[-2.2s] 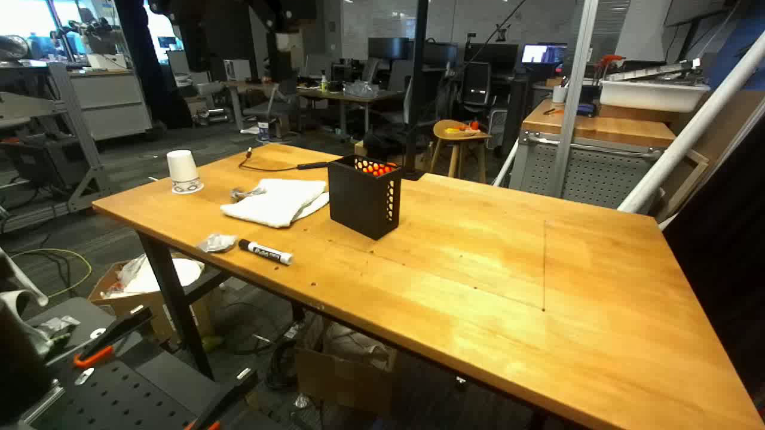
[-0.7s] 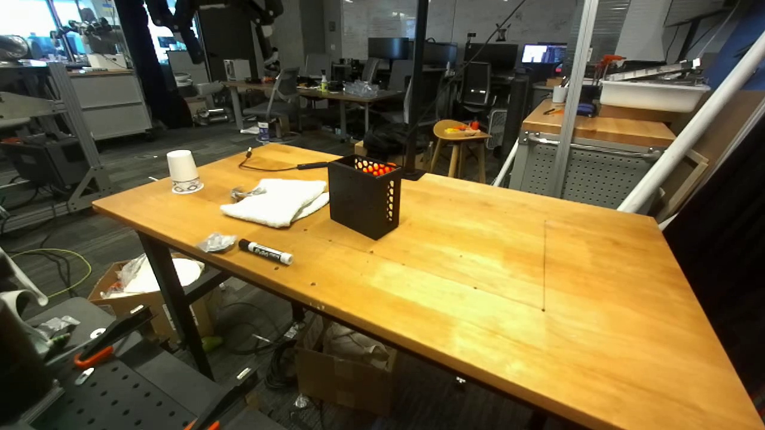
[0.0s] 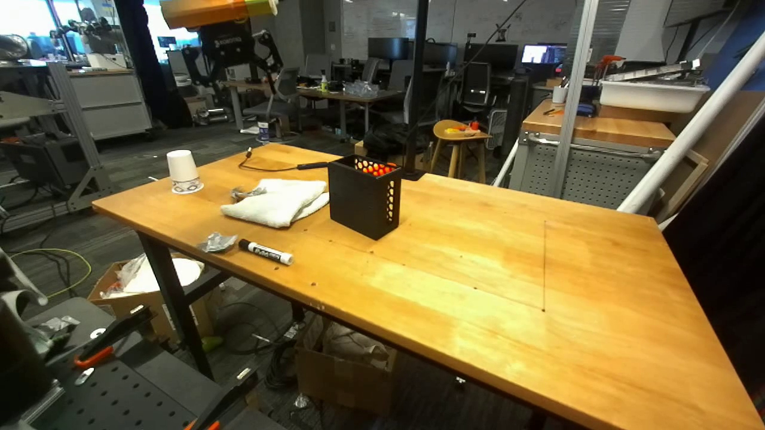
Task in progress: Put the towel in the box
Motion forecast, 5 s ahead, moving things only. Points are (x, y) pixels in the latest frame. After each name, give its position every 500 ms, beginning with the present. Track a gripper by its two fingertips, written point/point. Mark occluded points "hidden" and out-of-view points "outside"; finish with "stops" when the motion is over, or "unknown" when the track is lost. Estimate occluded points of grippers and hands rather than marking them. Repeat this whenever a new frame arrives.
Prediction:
white towel: (277, 202) (277, 202) (277, 202) (277, 202) (271, 205) (282, 190) (296, 173) (310, 155) (328, 137) (347, 119) (355, 141)
gripper: (274, 94)/(229, 105) (296, 145)/(256, 155) (306, 180)/(269, 189) (290, 201)/(255, 210) (281, 206)/(246, 215) (274, 217)/(257, 221) (282, 209)/(278, 210) (296, 151)/(295, 152) (334, 105)/(332, 105) (348, 119)/(348, 119) (351, 146)/(350, 146)

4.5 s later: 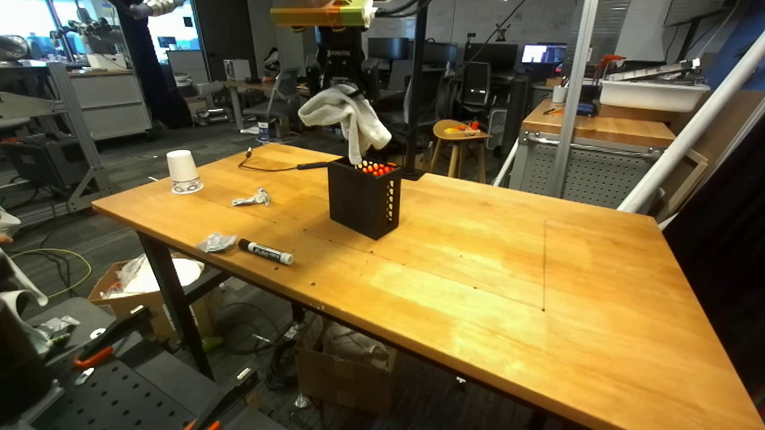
white towel: (348, 118) (355, 142) (362, 160) (362, 164) (360, 164) (362, 171) (363, 177) stops
black perforated box: (365, 197) (365, 197) (365, 197) (365, 197) (363, 198) (365, 208) (366, 215) stops
gripper: (347, 121)/(347, 121) (352, 148)/(351, 147) (371, 176)/(370, 176) (363, 179)/(362, 179) (360, 183)/(359, 183) (362, 195)/(349, 191) (383, 184)/(347, 177) (385, 145)/(340, 141) (375, 145)/(357, 144) (367, 155)/(366, 155) (366, 181)/(366, 181)

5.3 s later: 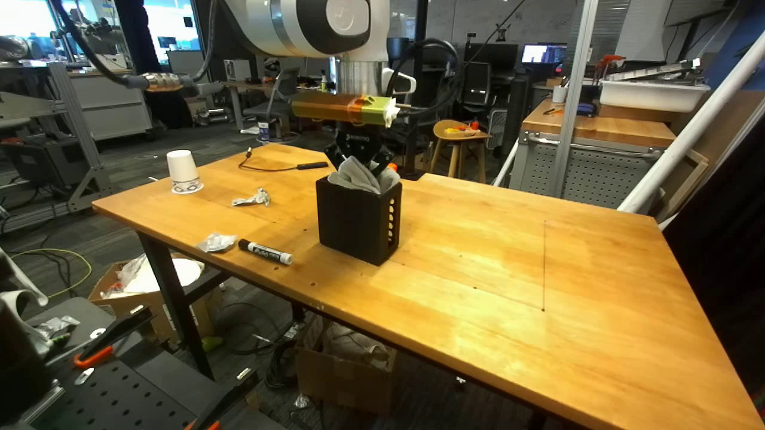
gripper: (361, 201)/(360, 201) (349, 227)/(348, 227) (353, 218)/(353, 218) (368, 161)/(368, 161) (360, 143)/(360, 143) (354, 169)/(354, 169) (363, 177)/(363, 177) (363, 177)/(363, 177) (361, 163)/(360, 163) (370, 153)/(370, 153) (380, 168)/(379, 168)

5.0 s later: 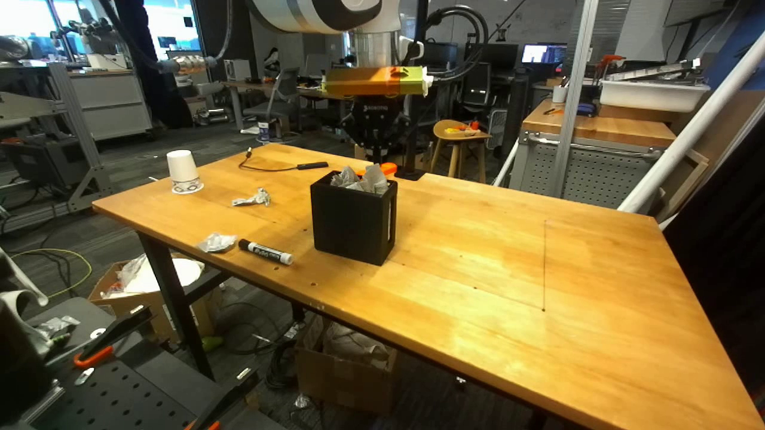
gripper: (380, 168)/(379, 168) (391, 176)/(391, 176) (381, 176)/(381, 176) (367, 196)/(366, 196) (361, 199)/(361, 199) (359, 186)/(358, 186) (355, 186)/(354, 186) (353, 204)/(352, 204) (353, 220)/(352, 220) (350, 224)/(349, 224) (359, 208)/(359, 208)

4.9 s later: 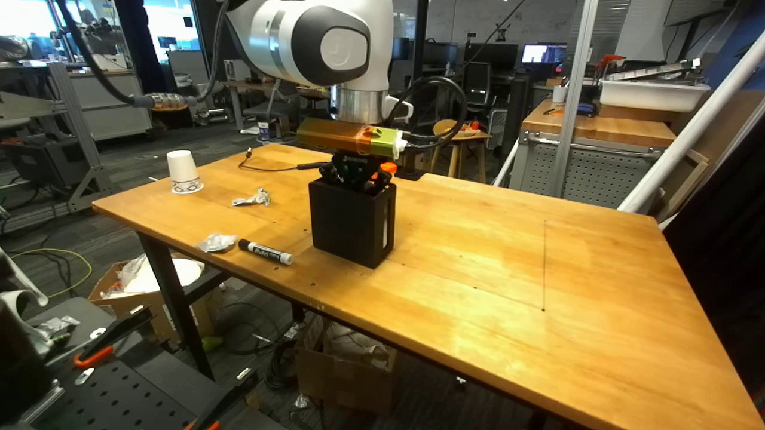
gripper: (354, 218)/(354, 218) (367, 178)/(366, 178) (367, 162)/(366, 162) (369, 165)/(369, 165) (370, 176)/(369, 176) (370, 176)/(369, 176) (373, 180)/(373, 181) (367, 197)/(366, 197) (363, 206)/(362, 206) (353, 227)/(352, 227) (360, 217)/(359, 217)

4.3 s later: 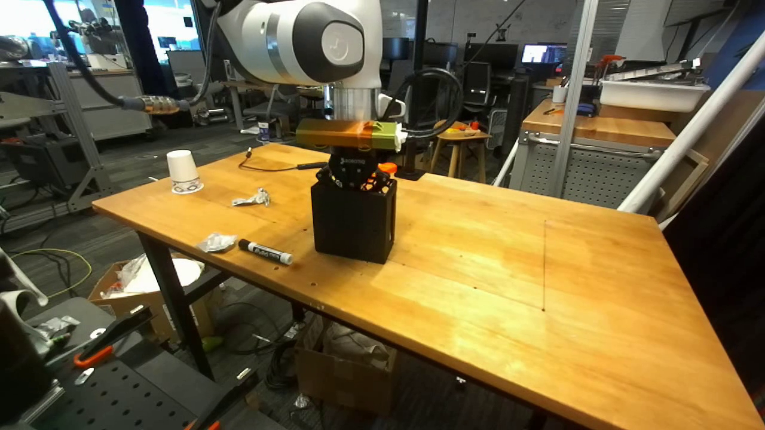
gripper: (355, 222)/(354, 222) (355, 225)/(354, 225) (373, 187)/(372, 187) (364, 169)/(364, 169) (347, 171)/(347, 171) (345, 173)/(345, 173) (344, 187)/(344, 187) (342, 210)/(342, 210) (342, 216)/(342, 216) (348, 207)/(348, 207) (349, 167)/(349, 167)

